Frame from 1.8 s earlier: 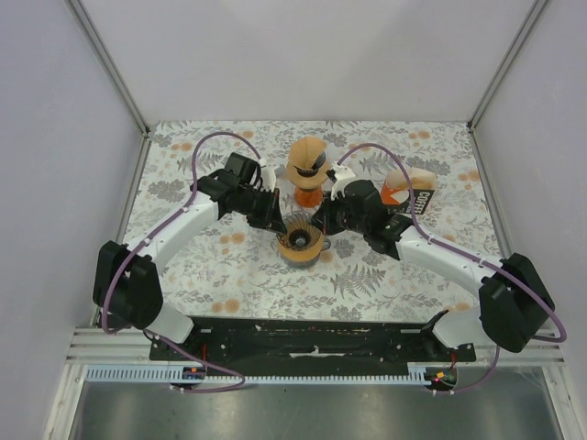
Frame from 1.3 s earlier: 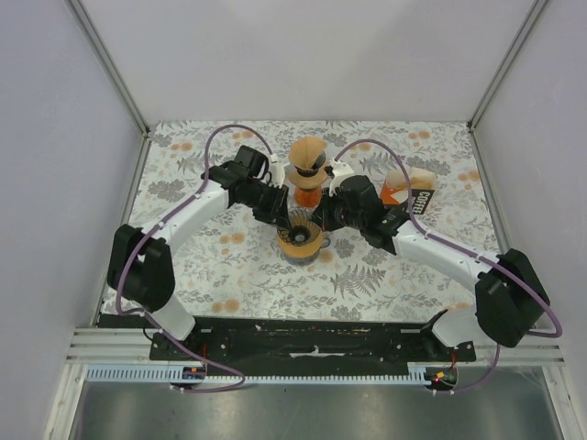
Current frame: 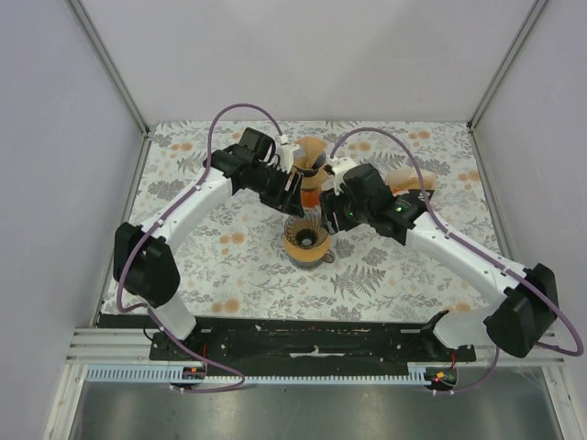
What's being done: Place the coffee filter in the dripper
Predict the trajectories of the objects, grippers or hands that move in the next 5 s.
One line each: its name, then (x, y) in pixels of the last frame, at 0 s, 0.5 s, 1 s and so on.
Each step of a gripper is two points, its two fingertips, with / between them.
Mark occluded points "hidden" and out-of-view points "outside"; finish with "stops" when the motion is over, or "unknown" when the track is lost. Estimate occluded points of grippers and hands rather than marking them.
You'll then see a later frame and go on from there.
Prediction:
brown paper coffee filter: (410, 183) (410, 183) (410, 183) (410, 183) (406, 183) (386, 183) (377, 186) hidden (344, 200) (347, 196) (354, 188)
orange and black coffee filter box: (407, 192) (407, 192) (407, 192) (407, 192) (403, 192) (386, 186) (375, 187) (360, 195) (347, 198) (350, 196) (363, 192)
robot's left gripper: (289, 209)/(303, 215) (280, 188)/(294, 196) (276, 188)/(291, 196) (275, 187)/(291, 195) (275, 189)/(290, 198) (299, 185)/(313, 202) (340, 188)/(348, 208) (366, 194)/(368, 212) (357, 187)/(358, 200) (355, 190)/(355, 204) (355, 194)/(355, 194)
robot's right gripper: (322, 222)/(339, 214) (399, 176)/(419, 177) (418, 175)/(441, 176) (436, 183)/(438, 184) (435, 185)/(435, 185) (421, 167)/(421, 167) (399, 173)/(399, 173) (381, 180)/(381, 180) (377, 181)/(377, 181) stops

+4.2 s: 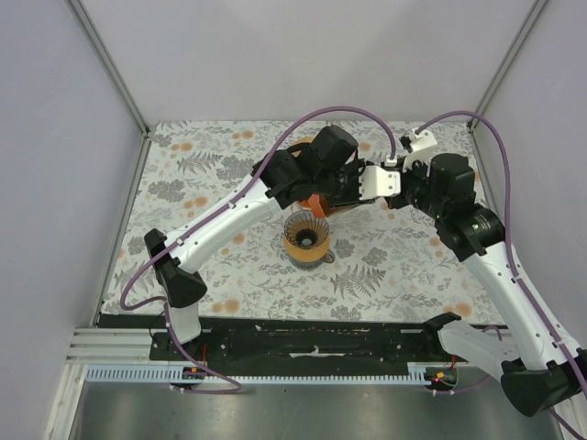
brown paper coffee filter: (344, 200) (351, 192) (358, 185) (365, 177) (321, 167) (300, 166) (299, 174) (302, 178) (304, 182) (306, 187) (303, 207)
orange and black coffee filter box: (344, 198) (357, 194) (369, 190) (382, 186) (394, 192) (399, 196) stops
robot's left gripper: (358, 187)/(358, 200) (355, 192)/(355, 197) (357, 189)/(357, 189) (362, 165)/(362, 165) (327, 142)/(327, 142) (295, 152)/(295, 152) (298, 155)/(298, 155) (296, 158)/(296, 158) (295, 161)/(295, 161) (292, 166)/(292, 166) (290, 189)/(290, 189)
robot's right gripper: (375, 182)/(375, 182) (374, 183)/(374, 183) (380, 180)/(380, 180) (411, 177)/(411, 177) (430, 183)/(430, 183) (425, 193)/(427, 194) (413, 177)/(443, 180) (313, 185)/(336, 169) (302, 178)/(311, 173) (321, 172)/(321, 172) (321, 200)/(321, 200)

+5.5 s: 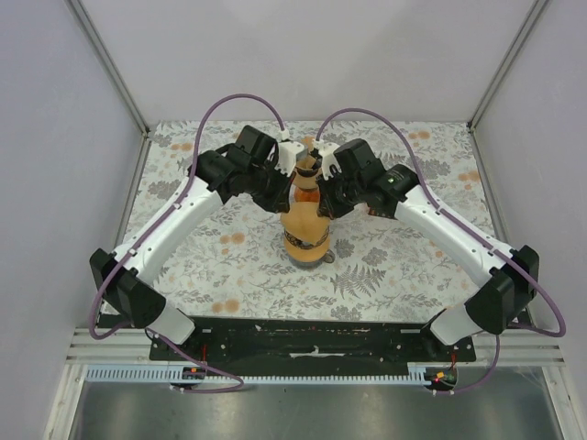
robot's left gripper: (288, 209)/(288, 209) (287, 212)/(292, 216) (287, 206)/(301, 217) (292, 210)/(297, 214) (297, 207)/(299, 209) (298, 212)/(301, 214) (295, 216)/(297, 218) (294, 209)/(298, 212) (279, 199)/(291, 205) (280, 210)/(293, 214) (283, 212)/(294, 213)
robot's right gripper: (319, 212)/(319, 212) (319, 216)/(319, 216) (317, 218)/(317, 218) (317, 220)/(317, 220) (316, 221)/(328, 214) (323, 212)/(324, 211) (308, 208)/(308, 208) (314, 220)/(314, 220) (307, 226)/(307, 226) (307, 232)/(307, 232) (306, 233)/(306, 233)

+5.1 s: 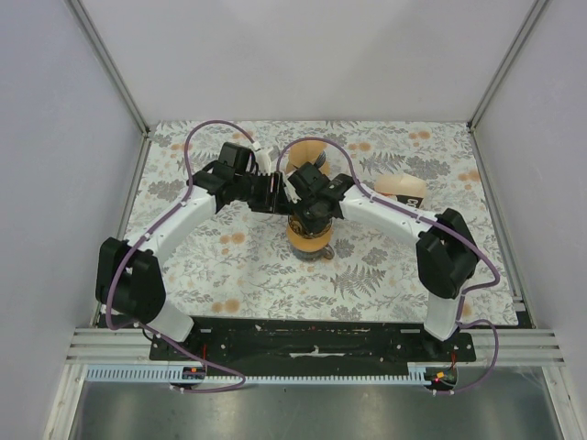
brown paper coffee filter: (309, 221) (308, 221) (305, 221) (305, 222) (304, 226) (304, 225) (303, 224) (298, 224) stops
glass dripper with wooden collar on mug: (309, 234) (308, 234) (306, 234) (307, 235) (305, 236) (305, 236) (303, 237) (298, 239) stops
robot's left gripper: (283, 212)/(294, 213) (284, 215)/(293, 215) (291, 220)/(292, 220) (291, 221)/(291, 221) (290, 222)/(290, 222) (290, 222)/(290, 222) (288, 219)/(291, 219) (283, 214)/(295, 215) stops
robot's right gripper: (306, 233)/(306, 233) (305, 233)/(305, 233) (302, 231)/(302, 231) (301, 228)/(302, 227) (301, 219)/(304, 215) (299, 211)/(314, 192) (300, 210)/(303, 206) (302, 209)/(302, 209) (300, 218)/(307, 206) stops

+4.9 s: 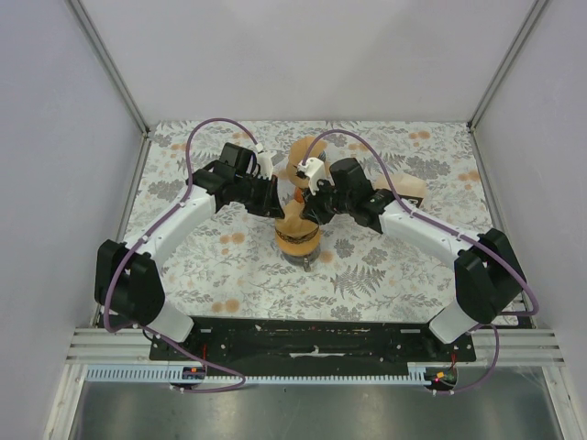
robot's left gripper: (283, 216)/(284, 216) (283, 215)/(284, 215) (281, 214)/(286, 216) (276, 210)/(290, 214) (267, 194)/(283, 198) (264, 212)/(277, 209) (271, 214)/(275, 213) (272, 213)/(275, 212) (269, 213)/(278, 211) (263, 201)/(277, 199) (179, 175)/(197, 171)
robot's right gripper: (302, 215)/(304, 212) (298, 210)/(298, 210) (303, 217)/(313, 205) (306, 214)/(317, 199) (298, 206)/(298, 206) (288, 228)/(288, 228) (288, 230)/(288, 230) (293, 212)/(293, 212) (347, 184)/(368, 173) (401, 186)/(433, 186) (427, 198)/(456, 208)

